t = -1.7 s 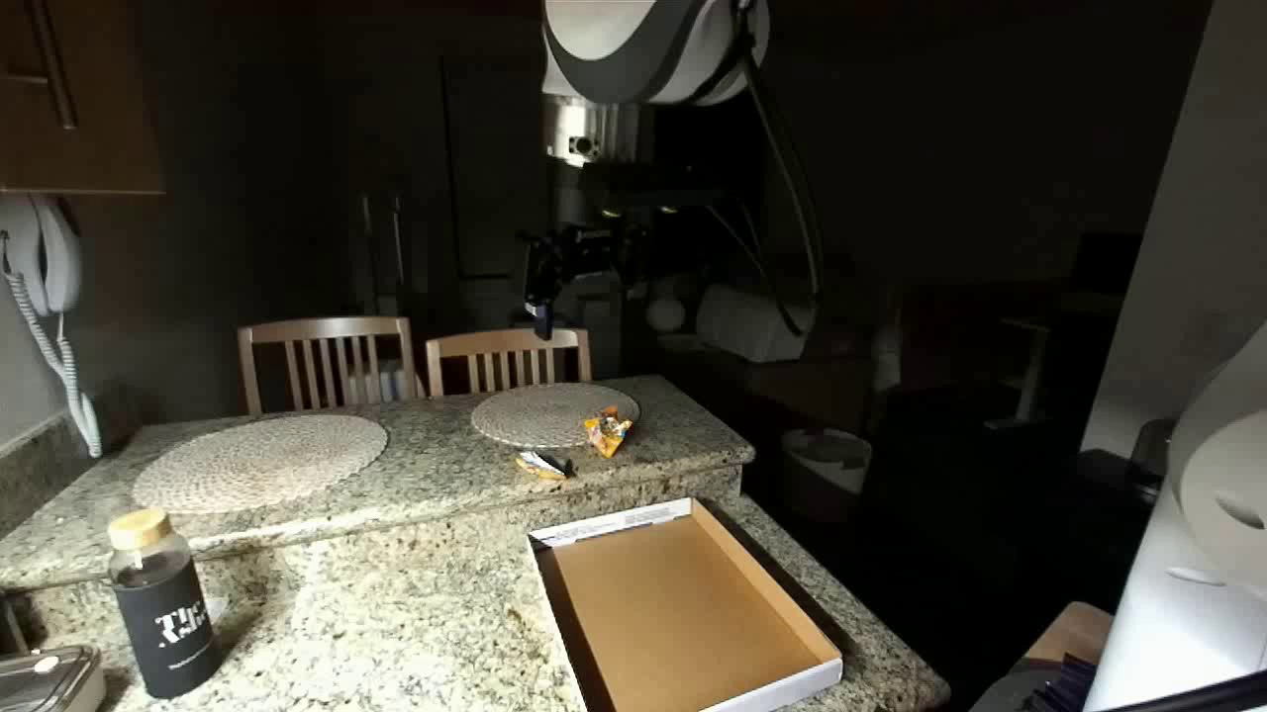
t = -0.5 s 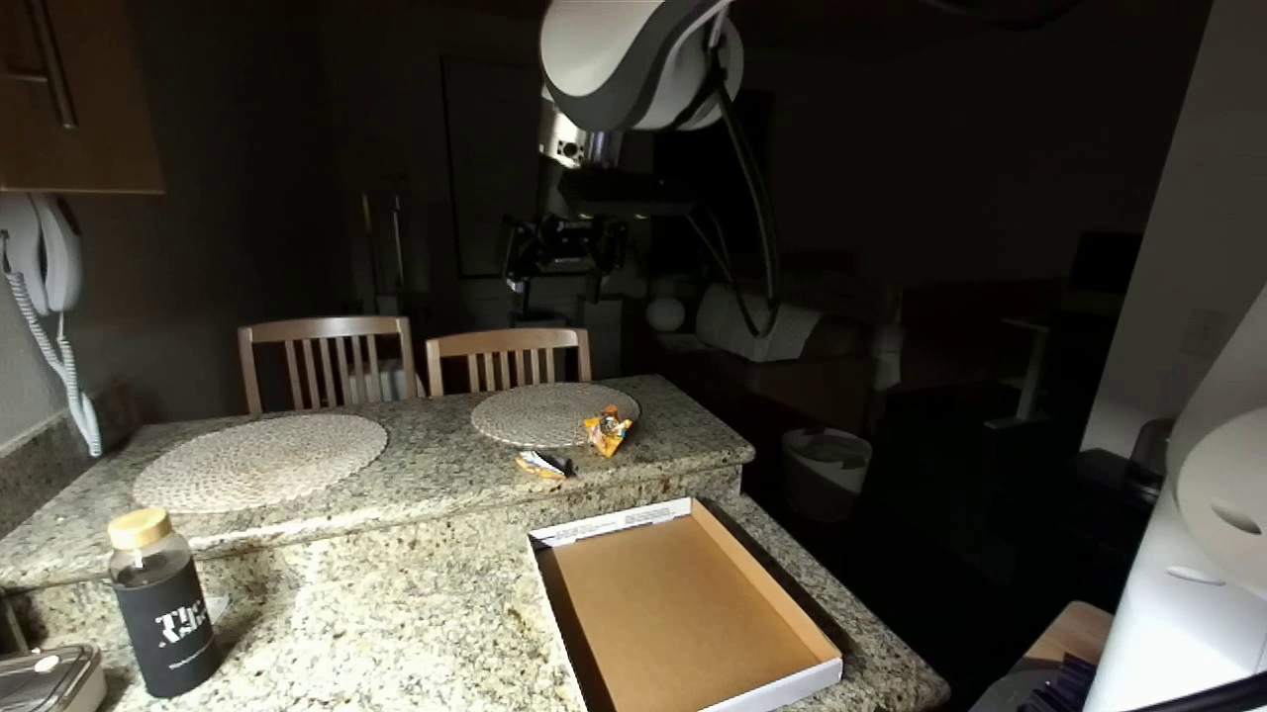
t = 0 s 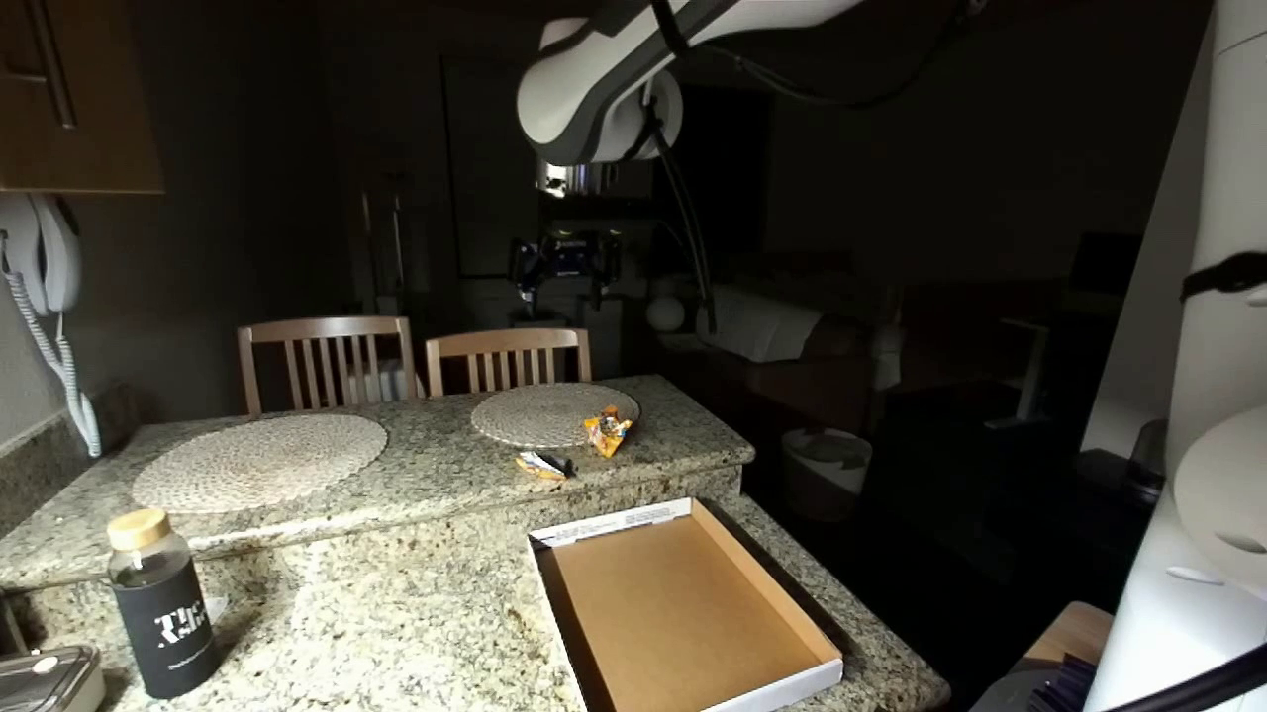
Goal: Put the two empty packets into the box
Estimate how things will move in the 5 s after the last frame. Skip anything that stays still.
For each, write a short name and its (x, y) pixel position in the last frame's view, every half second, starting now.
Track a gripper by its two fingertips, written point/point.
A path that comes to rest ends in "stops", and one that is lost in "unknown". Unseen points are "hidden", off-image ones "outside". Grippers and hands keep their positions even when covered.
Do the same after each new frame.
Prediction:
gripper: (592, 309)/(535, 315) (589, 309)/(532, 315) (585, 345)/(528, 352) (560, 389)/(506, 394) (551, 402)/(499, 407) (565, 425)/(514, 434) (559, 436)/(508, 446) (568, 454)/(519, 468) (566, 467)/(537, 476) (553, 472)/(547, 474) (561, 470)/(532, 480)

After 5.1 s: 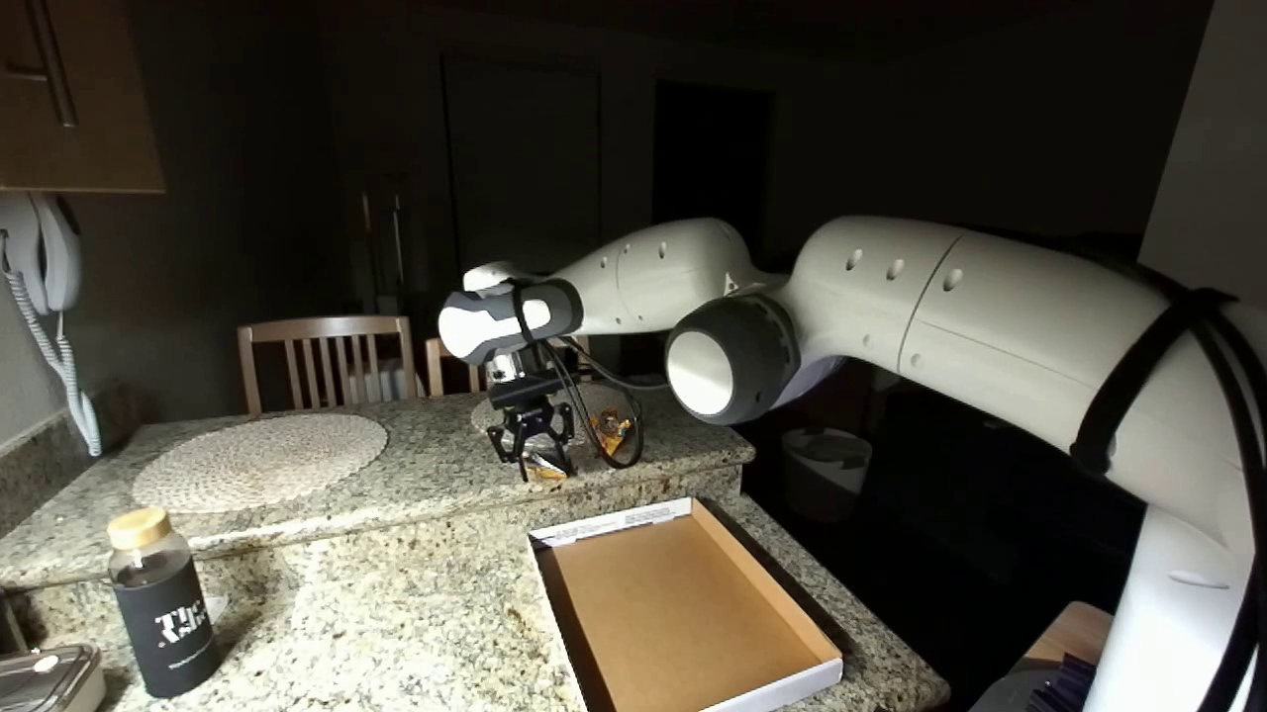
silver and orange snack packet: (546, 467) (545, 465) (548, 465) (561, 509) (574, 554) stops
gripper: (563, 465)/(529, 478) (563, 456)/(517, 474) (554, 463)/(529, 473) (578, 478)/(574, 480) (599, 508)/(574, 518) (608, 498)/(557, 508) (588, 428)/(541, 425) (598, 407)/(557, 402) (612, 409)/(573, 404) (621, 418)/(582, 413) (623, 424)/(588, 415)

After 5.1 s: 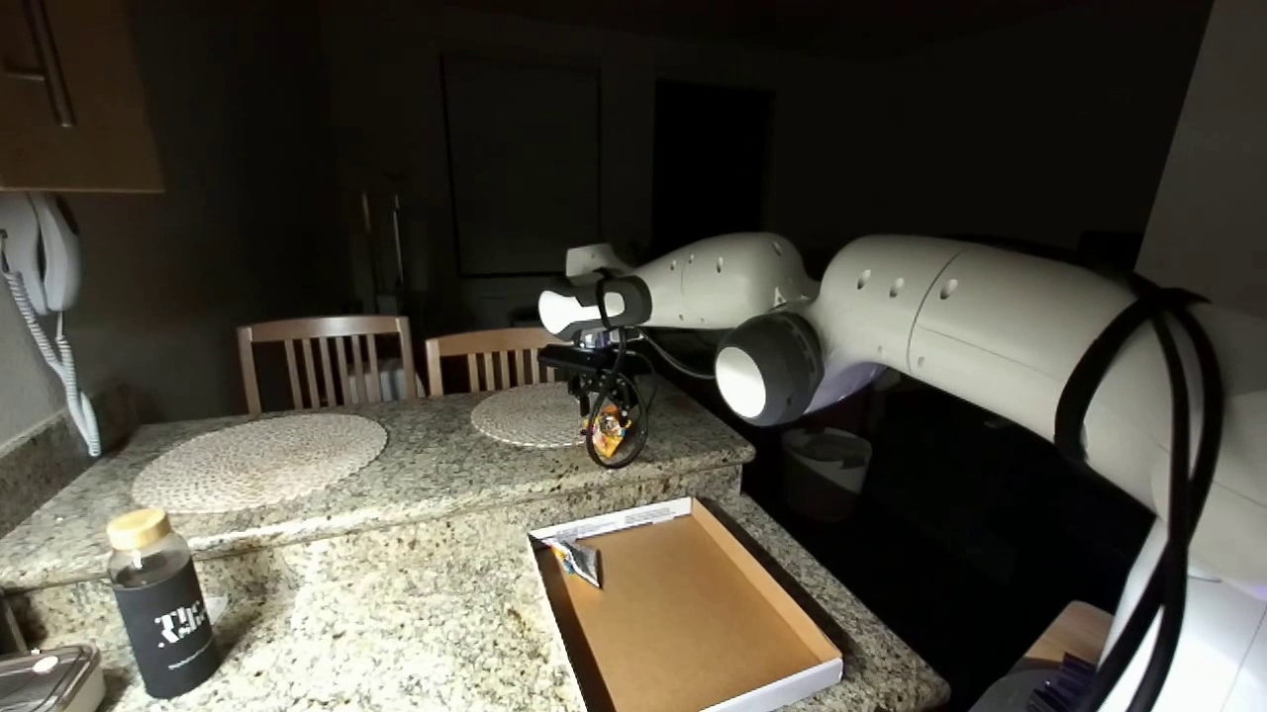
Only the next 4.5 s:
crumpled orange snack packet: (608, 429) (611, 434) (622, 443) (639, 478) (656, 512) (669, 540) stops
gripper: (623, 425)/(589, 416) (624, 441)/(597, 432) (633, 456)/(621, 453) (638, 472)/(623, 471) (672, 483)/(638, 494) (648, 469)/(611, 478) (638, 443)/(604, 440) (643, 409)/(609, 407) (630, 382)/(594, 375) (648, 373)/(610, 365)

